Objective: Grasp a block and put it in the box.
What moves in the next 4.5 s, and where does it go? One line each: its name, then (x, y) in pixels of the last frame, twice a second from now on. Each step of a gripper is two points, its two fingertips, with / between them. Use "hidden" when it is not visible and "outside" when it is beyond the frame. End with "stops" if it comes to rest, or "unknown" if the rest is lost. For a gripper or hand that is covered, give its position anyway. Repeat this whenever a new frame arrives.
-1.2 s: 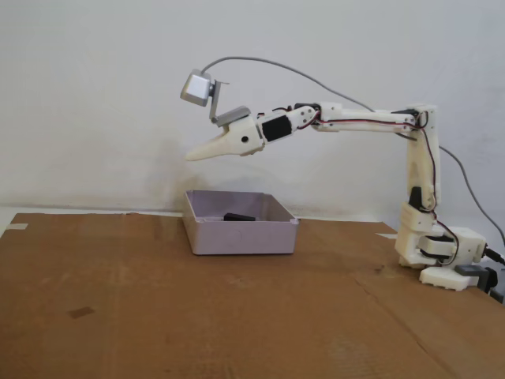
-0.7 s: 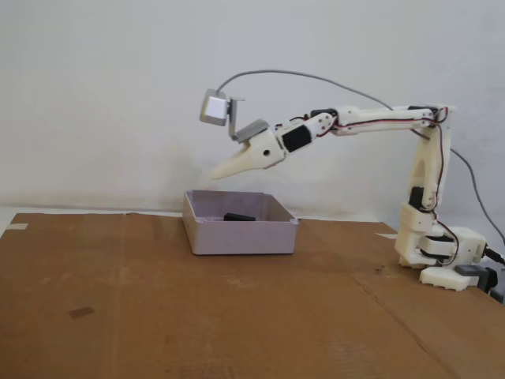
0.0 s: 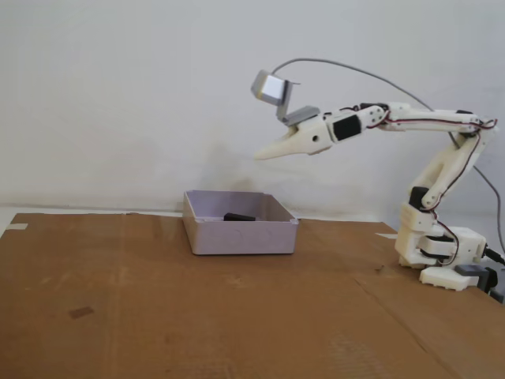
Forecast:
gripper: (254, 150)/(254, 150) (286, 155)/(286, 155) (300, 168)/(300, 168) (306, 180)/(306, 180) (311, 182)/(311, 182) (323, 223)/(323, 223) (342, 257)/(342, 257) (357, 268)/(357, 268) stops

